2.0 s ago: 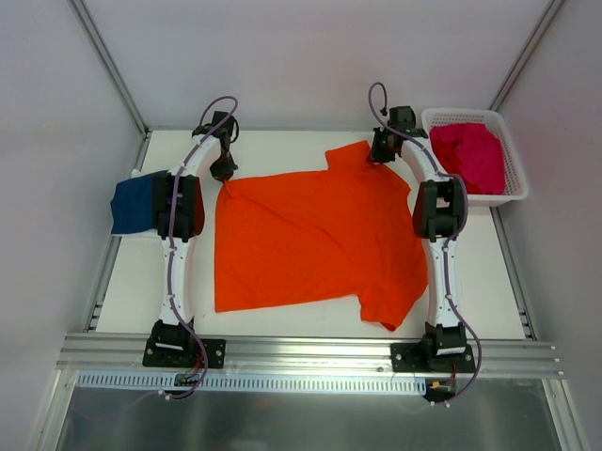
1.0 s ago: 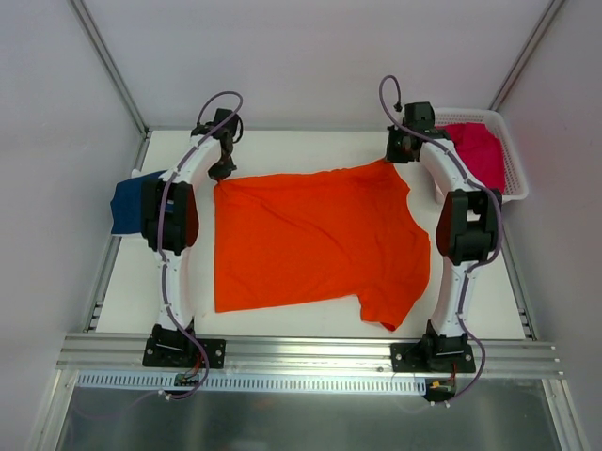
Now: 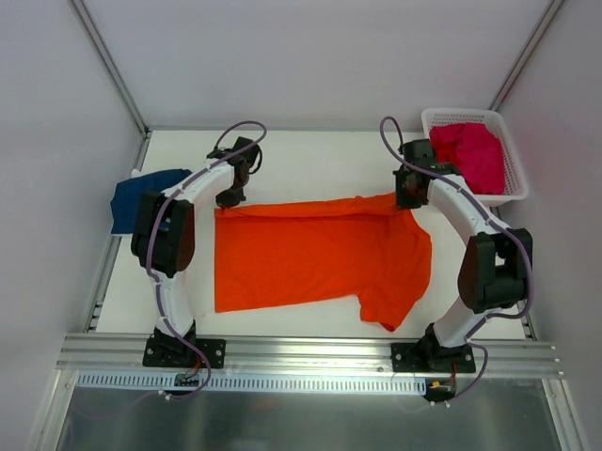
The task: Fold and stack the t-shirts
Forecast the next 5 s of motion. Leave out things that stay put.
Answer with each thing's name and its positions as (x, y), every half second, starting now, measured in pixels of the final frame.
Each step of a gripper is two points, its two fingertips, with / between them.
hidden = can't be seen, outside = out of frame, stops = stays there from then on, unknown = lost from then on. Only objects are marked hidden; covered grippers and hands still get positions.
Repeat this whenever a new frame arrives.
robot's left gripper: (223, 207)/(224, 207) (215, 216)/(230, 216) (209, 210)/(228, 209) (230, 205)/(231, 205) (234, 214)/(235, 214) (232, 220)/(232, 220) (225, 208)/(228, 208) (223, 234)/(256, 232) (221, 281)/(254, 278) (221, 300)/(254, 297) (202, 314)/(237, 309)
robot's right gripper: (402, 207)/(402, 207) (406, 224)/(406, 224) (395, 228)/(422, 228) (398, 203)/(398, 203) (405, 203)/(405, 203) (419, 206)/(419, 206) (420, 199)/(426, 199) (396, 211)/(418, 212) (383, 278)/(405, 278) (379, 299)/(402, 298) (377, 307)/(400, 305)

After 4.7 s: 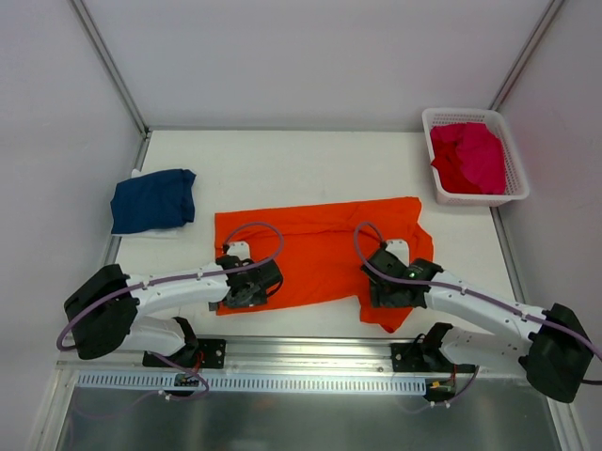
robot's left gripper: (218, 303)/(252, 300) (199, 316)/(234, 311) (202, 326)/(235, 322) (203, 325)/(234, 320) (208, 318)/(235, 313) (209, 318)/(236, 309) (216, 321)/(242, 312) (213, 322)/(239, 313) (216, 318)/(238, 310) (227, 313)/(228, 313) (230, 301)/(231, 301)
robot's right gripper: (379, 301)/(402, 300) (375, 309)/(398, 307) (373, 318)/(396, 315) (374, 324)/(396, 320) (375, 324)/(392, 321) (375, 324)/(392, 321) (373, 325)/(389, 321) (369, 323)/(385, 320) (367, 323)/(383, 320) (367, 323)/(383, 320) (374, 322)/(376, 322)

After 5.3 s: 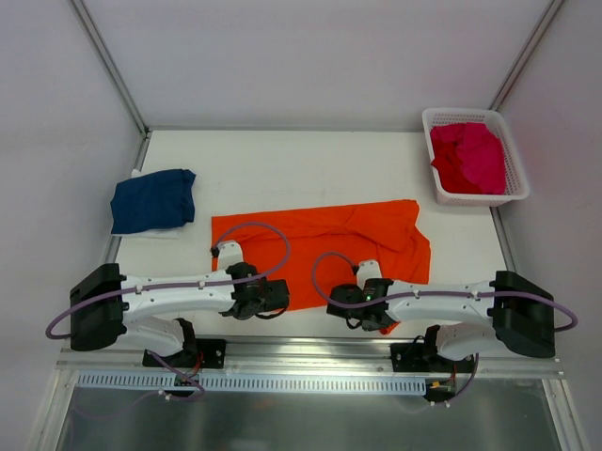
orange t-shirt: (324, 259) (322, 252) (320, 245) (318, 241) stops
robot's left gripper: (224, 296)/(225, 295) (219, 282)/(220, 282) (223, 267)/(224, 267) (213, 255)/(214, 254) (217, 244)/(218, 244) (216, 238)/(218, 238) (197, 222)/(227, 216) (223, 228)/(224, 228) (231, 238)/(232, 238) (224, 257)/(225, 257) (229, 261)/(230, 261)
robot's right gripper: (378, 319)/(378, 319) (394, 284)/(394, 284) (395, 254)/(395, 254) (379, 227)/(379, 227) (374, 219)/(374, 219) (376, 210)/(378, 210) (372, 199)/(402, 191) (389, 212)/(389, 212) (380, 237)/(380, 237) (398, 238)/(398, 238) (401, 239)/(401, 239)

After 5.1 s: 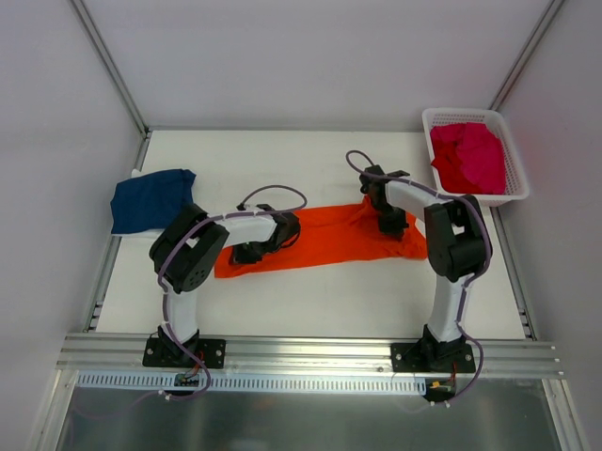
orange t-shirt: (321, 238) (322, 244) (322, 251) (322, 239) (322, 238) (322, 238) (322, 238) (321, 239) (321, 239) (325, 240) (326, 246)
robot's left gripper: (230, 262)/(231, 262) (234, 284)/(235, 284) (250, 309)/(251, 309) (284, 314)/(285, 314) (290, 314)/(291, 314) (267, 281)/(268, 281) (263, 285)/(264, 285) (265, 292)/(265, 292) (273, 290)/(273, 290) (294, 302)/(294, 302) (322, 310)/(322, 310)
robot's right gripper: (401, 238)/(401, 238) (393, 216)/(393, 216) (383, 204)/(383, 204) (373, 180)/(373, 180) (365, 165)/(365, 165) (376, 145)/(376, 145) (369, 189)/(369, 189) (367, 192)/(367, 192) (363, 193)/(363, 193) (356, 183)/(356, 183) (347, 180)/(347, 180)

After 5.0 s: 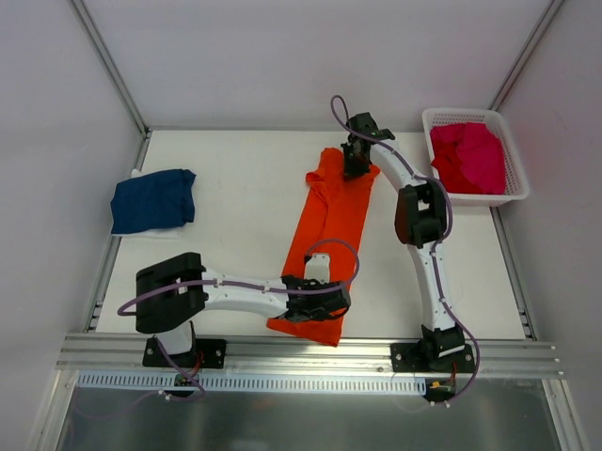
robot's left gripper: (322, 310)/(323, 310) (339, 308)/(340, 309) (343, 282)/(345, 283) (257, 214)/(294, 211) (252, 244)/(287, 243) (249, 283)/(281, 282) (258, 303)/(283, 301) (271, 313)/(292, 311) (279, 314)/(300, 311) (284, 316)/(305, 313) (288, 317)/(308, 314)
robot's right gripper: (347, 180)/(347, 180) (341, 174)/(342, 174) (337, 159)/(345, 160) (348, 169)/(369, 165) (334, 279)/(347, 274) (344, 304)/(369, 297) (353, 322)/(382, 319) (340, 330)/(370, 330) (344, 329)/(374, 328) (343, 328)/(372, 326) (339, 327)/(362, 326)

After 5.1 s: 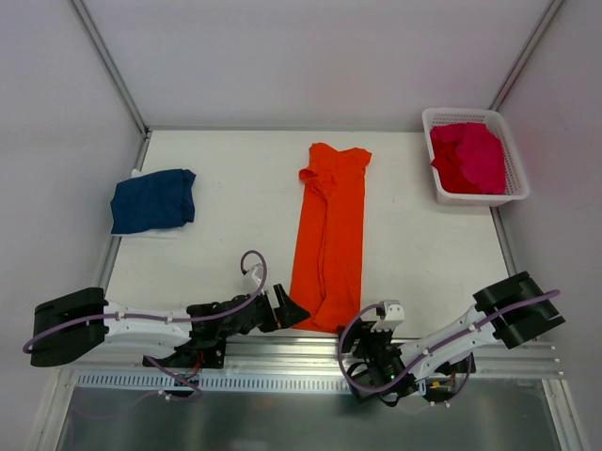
orange t-shirt: (330, 240) (330, 240) (331, 238) (331, 233) (332, 224) (332, 217) (331, 211) (332, 204) (333, 199) stops
robot's left gripper: (288, 317)/(309, 314) (291, 318)/(306, 316) (303, 318)/(304, 318) (299, 306)/(301, 306) (298, 280)/(300, 280) (305, 260)/(306, 260) (307, 234)/(308, 234) (305, 206)/(306, 206) (318, 191)/(320, 191) (308, 178)/(331, 174) (313, 168)/(314, 168)
robot's right gripper: (338, 327)/(361, 326) (339, 328)/(354, 328) (347, 328)/(347, 328) (346, 313)/(346, 313) (348, 287)/(348, 287) (340, 272)/(340, 272) (347, 241)/(347, 241) (352, 209)/(352, 209) (355, 199)/(355, 199) (355, 172)/(369, 173) (365, 174)/(365, 174)

